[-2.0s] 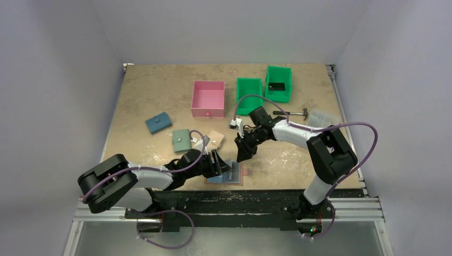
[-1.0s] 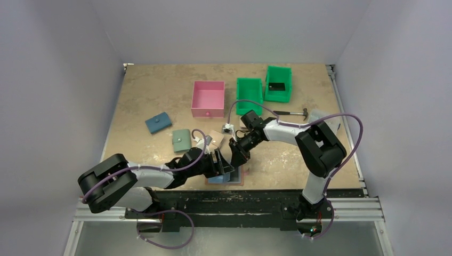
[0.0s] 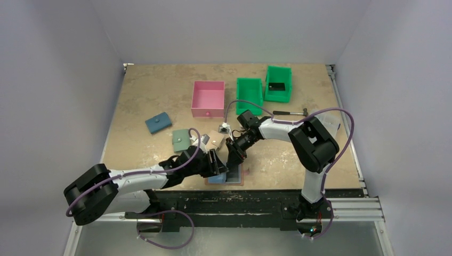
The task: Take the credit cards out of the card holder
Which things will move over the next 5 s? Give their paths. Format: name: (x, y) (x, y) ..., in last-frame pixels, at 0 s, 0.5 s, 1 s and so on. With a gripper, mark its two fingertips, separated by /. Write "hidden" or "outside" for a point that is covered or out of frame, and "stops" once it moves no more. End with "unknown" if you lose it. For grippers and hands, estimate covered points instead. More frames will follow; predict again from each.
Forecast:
open brown card holder with blue sleeves: (225, 173) (225, 173) (225, 173) (224, 173) (224, 171) (228, 168) (233, 164) (237, 161) (238, 160) stops
grey credit card with black stripe: (234, 173) (234, 173) (234, 173) (233, 172) (231, 171) (236, 168) (241, 164) (245, 162) (246, 160) (245, 160) (242, 157)
left gripper: (229, 170)/(225, 173) (226, 170)/(222, 173) (222, 170)/(219, 173) (219, 169)/(217, 172) (220, 168)/(217, 171) (225, 165)/(223, 168) (231, 162)/(229, 164) (233, 159)/(231, 162) stops
right gripper: (228, 168)/(232, 168) (228, 169)/(231, 169) (228, 170)/(232, 169) (232, 167)/(235, 166) (240, 159)/(244, 158) (244, 155)/(249, 153) (245, 153)/(249, 152) (244, 153)/(248, 151) (241, 155)/(246, 153) (241, 158)/(244, 156) (240, 158)/(244, 157)

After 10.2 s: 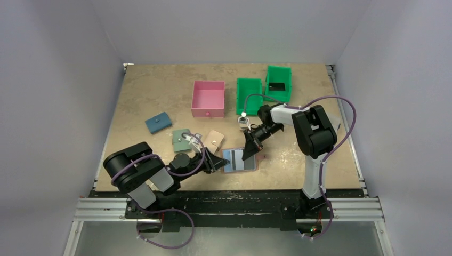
open brown card holder with blue sleeves: (239, 160) (240, 160) (243, 160) (248, 157) (253, 156) (253, 159) (252, 162) stops
grey credit card with black stripe: (238, 160) (239, 160) (243, 160) (252, 157) (258, 156) (258, 155) (257, 152) (257, 148) (254, 132) (250, 130) (247, 131)
left gripper: (230, 161)/(227, 164) (234, 156)/(231, 161) (235, 158)/(232, 161) (234, 158)/(231, 160) (233, 153)/(230, 157) (235, 153)/(232, 156) (238, 157)/(235, 160) (241, 161)/(237, 164) (236, 146)/(227, 158) (235, 136)/(223, 149) (239, 132)/(230, 145)
right gripper: (242, 160)/(245, 159) (244, 159)/(246, 158) (247, 159)/(250, 158) (256, 156)/(258, 155) (262, 155)/(265, 154) (262, 154)/(265, 153) (262, 151)/(265, 149) (261, 147)/(264, 146) (259, 132)/(262, 131) (256, 129)/(258, 130) (253, 130)/(254, 133)

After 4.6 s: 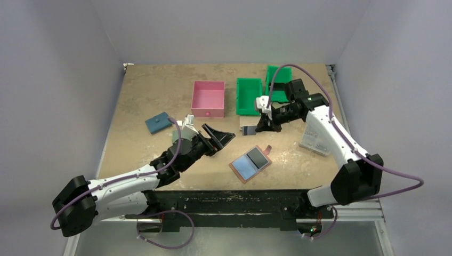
grey credit card with black stripe: (249, 131) (246, 132) (245, 131) (244, 131) (243, 132) (240, 130) (226, 114) (212, 99) (212, 92) (215, 100) (215, 101)
left gripper: (235, 134)/(224, 147) (241, 132)/(233, 144) (245, 132)/(240, 143) (245, 132)/(242, 141) (244, 134)/(243, 138) (240, 133)/(238, 136) (226, 119)/(224, 122) (211, 105)/(209, 108) (212, 94)/(210, 97) (208, 91)/(202, 95) (211, 109)/(204, 114)
right gripper: (256, 129)/(257, 132) (252, 131)/(253, 133) (249, 130)/(250, 133) (248, 130)/(249, 133) (250, 128)/(251, 139) (256, 120)/(256, 145) (262, 117)/(260, 140) (268, 114)/(265, 134) stops

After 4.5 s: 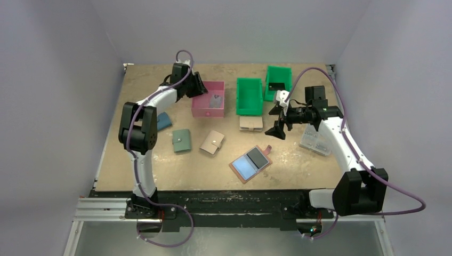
left gripper: (208, 91)/(201, 95) (211, 110)/(204, 115) (215, 129)/(207, 136) (232, 153)/(220, 161) (244, 155)/(233, 163) (247, 158)/(237, 166) (249, 160)/(239, 167) (249, 160)/(239, 167) (249, 160)/(241, 167) (251, 159)/(242, 166) (252, 158)/(244, 165)
right gripper: (268, 114)/(265, 134) (271, 116)/(266, 136) (274, 119)/(268, 138) (275, 123)/(268, 141) (270, 137)/(265, 149) (263, 145)/(262, 150) (263, 150)/(264, 154) stops

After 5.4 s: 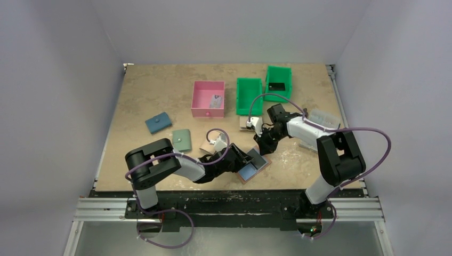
open brown card holder with blue sleeves: (250, 165) (248, 166) (244, 164) (243, 164) (244, 165) (244, 165) (243, 165) (240, 166) (238, 164) (236, 162) (235, 162)
left gripper: (253, 158)/(245, 165) (249, 161)/(245, 164) (244, 160)/(241, 163) (243, 160)/(240, 163) (245, 160)/(241, 164) (245, 161)/(242, 165) (243, 162)/(240, 164) (241, 162)/(238, 164) (239, 161)/(237, 163) stops
right gripper: (260, 153)/(262, 156) (258, 156)/(260, 158) (255, 158)/(257, 159) (254, 158)/(256, 159) (254, 157)/(256, 159) (254, 157)/(256, 158) (252, 158)/(255, 159) (251, 158)/(254, 160) (251, 159)/(260, 157) stops

